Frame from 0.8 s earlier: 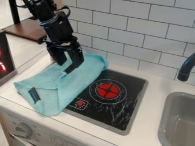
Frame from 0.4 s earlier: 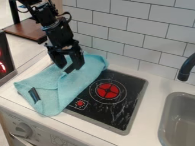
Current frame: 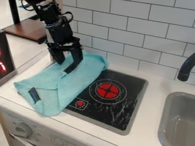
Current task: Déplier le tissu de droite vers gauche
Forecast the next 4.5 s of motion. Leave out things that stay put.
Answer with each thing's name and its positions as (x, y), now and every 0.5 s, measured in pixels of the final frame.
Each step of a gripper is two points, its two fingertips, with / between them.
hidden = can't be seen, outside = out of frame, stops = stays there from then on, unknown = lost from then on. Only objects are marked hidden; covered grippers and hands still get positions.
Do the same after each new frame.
turquoise cloth: (62, 83) (62, 83) (62, 83) (61, 83) (62, 83) (65, 84) (68, 86) (72, 88) stops
black robot gripper: (60, 64)/(78, 64) (57, 68)/(74, 70) (57, 71)/(69, 73) (61, 73)/(67, 75) (64, 73)/(68, 75) (84, 77)/(88, 79) (100, 84)/(104, 86) (108, 97)/(113, 99) (108, 96)/(121, 99) (105, 92)/(127, 96)

